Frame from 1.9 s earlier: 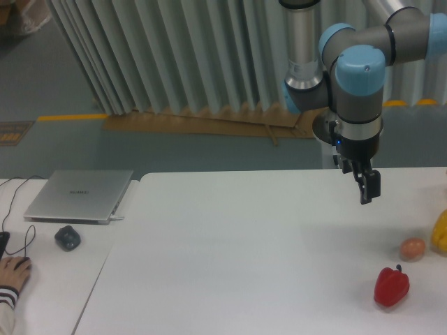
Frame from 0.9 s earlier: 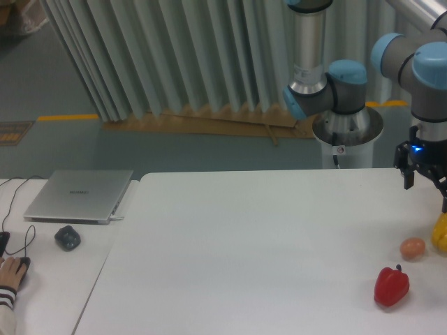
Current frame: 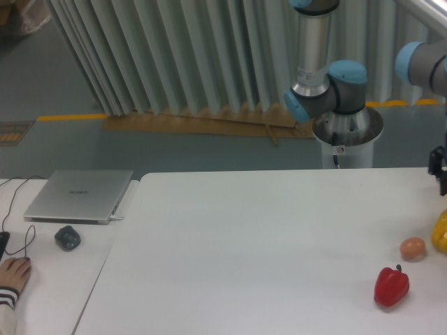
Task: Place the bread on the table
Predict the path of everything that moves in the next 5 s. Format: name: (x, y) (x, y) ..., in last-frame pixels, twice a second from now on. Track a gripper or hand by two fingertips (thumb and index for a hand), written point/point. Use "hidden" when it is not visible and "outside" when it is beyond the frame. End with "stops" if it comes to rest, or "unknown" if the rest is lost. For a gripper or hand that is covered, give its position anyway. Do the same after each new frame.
gripper: outside/(446, 196) outside outside outside outside outside outside outside outside stops

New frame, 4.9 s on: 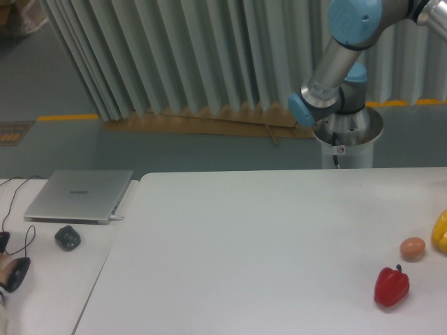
small bread loaf: hidden hidden hidden hidden (435, 195) (412, 206) (376, 227) (364, 235) (362, 233) (359, 231) (355, 229)
human hand: (0, 267)/(4, 254) (0, 268)/(12, 258) (0, 269)/(13, 259) (0, 269)/(14, 258) (0, 269)/(14, 258) (0, 269)/(13, 259) (0, 269)/(13, 259) (0, 269)/(10, 259) (0, 269)/(8, 260) (0, 269)/(10, 260) (0, 269)/(12, 260)
gripper: outside outside outside outside outside (402, 207)/(396, 201) (370, 232)/(364, 226) (353, 239)/(347, 233) (363, 237)/(357, 231) (374, 247)/(350, 221) (374, 246)/(350, 220)

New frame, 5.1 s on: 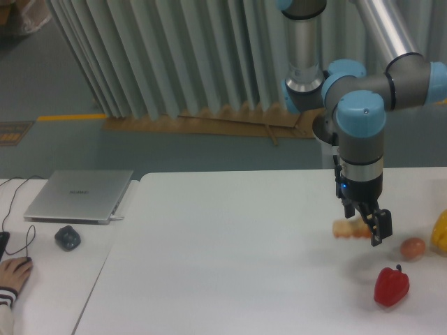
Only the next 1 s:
small bread loaf: (354, 228) (353, 249) (352, 258)
gripper: (375, 245)/(350, 219) (376, 242)/(351, 217) (389, 240)/(364, 214)

